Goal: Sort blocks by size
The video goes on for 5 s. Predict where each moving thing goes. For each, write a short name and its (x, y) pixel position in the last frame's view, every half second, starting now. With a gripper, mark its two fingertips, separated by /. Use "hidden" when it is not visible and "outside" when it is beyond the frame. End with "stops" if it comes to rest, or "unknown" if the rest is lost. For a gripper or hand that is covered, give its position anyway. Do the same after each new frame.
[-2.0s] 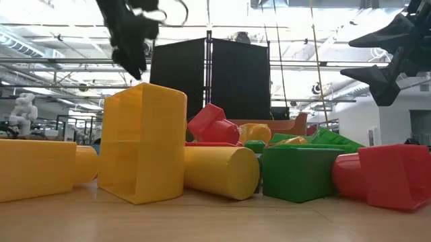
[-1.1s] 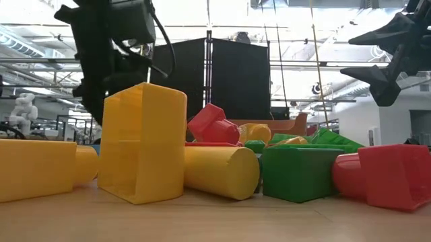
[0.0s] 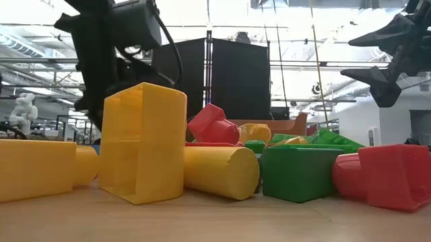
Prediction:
small red block: hidden (194, 69) (218, 87) (232, 97) hidden hidden hidden hidden hidden hidden hidden
long green block: (322, 144) (322, 144) (322, 144) (322, 144) (322, 144) (322, 144) (317, 146) (312, 148) (300, 149) (289, 118) (267, 99)
robot's left gripper: (122, 140)/(128, 140) (195, 73)/(202, 70) (223, 88)/(229, 87) (226, 95)/(239, 93) (265, 54)/(269, 42) (292, 93)/(291, 89) (299, 119)/(294, 124) (299, 135)/(298, 140) (281, 143)/(281, 143) (281, 113)/(281, 113) (260, 79)/(260, 79)

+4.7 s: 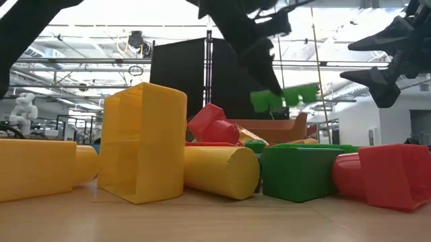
long green block: (284, 97) (256, 100) hidden hidden hidden hidden hidden hidden hidden hidden hidden
small yellow block: hidden hidden hidden hidden hidden hidden hidden hidden (225, 124) (241, 97) (248, 100)
robot's left gripper: (277, 87)/(277, 87) (249, 89)/(249, 89) (244, 92)/(249, 93) (220, 70)/(220, 66) (210, 113)/(209, 111) (210, 120)/(207, 118) (207, 130)/(203, 131) (202, 143)/(201, 144) (204, 137)/(204, 137) (235, 91)/(237, 91) (234, 93)/(239, 94)

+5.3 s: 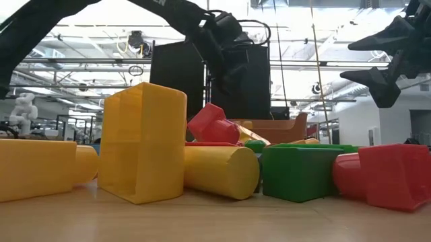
robot's left gripper: (235, 95)/(242, 97) (219, 90)/(230, 88) (212, 106)/(227, 111) (204, 116)/(219, 123) (208, 125)/(223, 128) (205, 137)/(219, 139) (209, 141)/(215, 141) (218, 102)/(225, 100) (225, 80)/(231, 79) (228, 92)/(241, 91) (221, 78)/(223, 80)

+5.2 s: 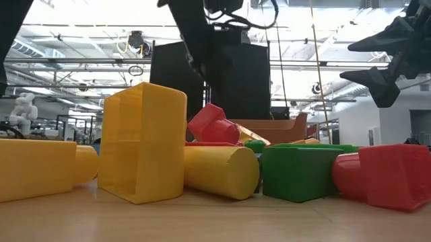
robot's left gripper: (220, 88)/(221, 88) (216, 74)/(216, 74) outside outside outside outside outside outside outside (132, 3)/(132, 3) (143, 34)/(143, 34)
robot's right gripper: (348, 51)/(340, 75) (343, 47)/(339, 74) (311, 22)/(312, 45) (226, 73)/(233, 76) (201, 111)/(201, 111) (201, 128)/(201, 128) (202, 135)/(202, 135) (202, 139)/(202, 139) (207, 145)/(207, 145) (207, 140)/(207, 140) (231, 55)/(231, 55)

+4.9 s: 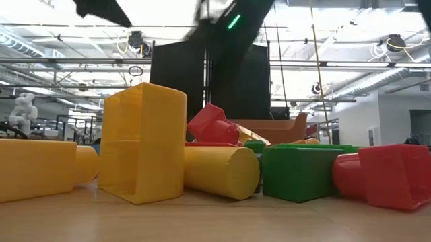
large red block: (213, 128) (213, 128) (213, 128) (213, 128) (213, 128) (221, 130) (229, 131) (237, 133) stops
robot's left gripper: (135, 23)/(135, 23) (176, 86)/(176, 86) (207, 122)/(207, 122) (209, 138)/(209, 138) (207, 143)/(207, 143) (240, 154)/(240, 154) (259, 104)/(259, 104) (205, 12)/(207, 4) (181, 4)/outside (266, 58)/(269, 49) (293, 101)/(297, 96)
robot's right gripper: (213, 89)/(213, 89) outside outside outside outside outside outside outside outside/(304, 12) outside outside

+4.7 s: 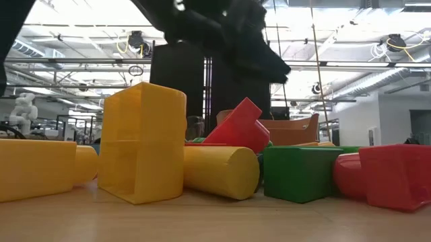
green block: hidden hidden hidden hidden hidden hidden (281, 149) (279, 131) (266, 91) (262, 104) hidden
robot's left gripper: (287, 75)/(290, 67) (285, 113)/(288, 107) (285, 113)/(291, 104) (279, 133)/(291, 129) (279, 148)/(289, 149) (274, 155)/(279, 156) (277, 149)/(279, 149) (278, 126)/(279, 126) (282, 74)/(282, 74) (255, 95)/(257, 95) (248, 85)/(257, 80)

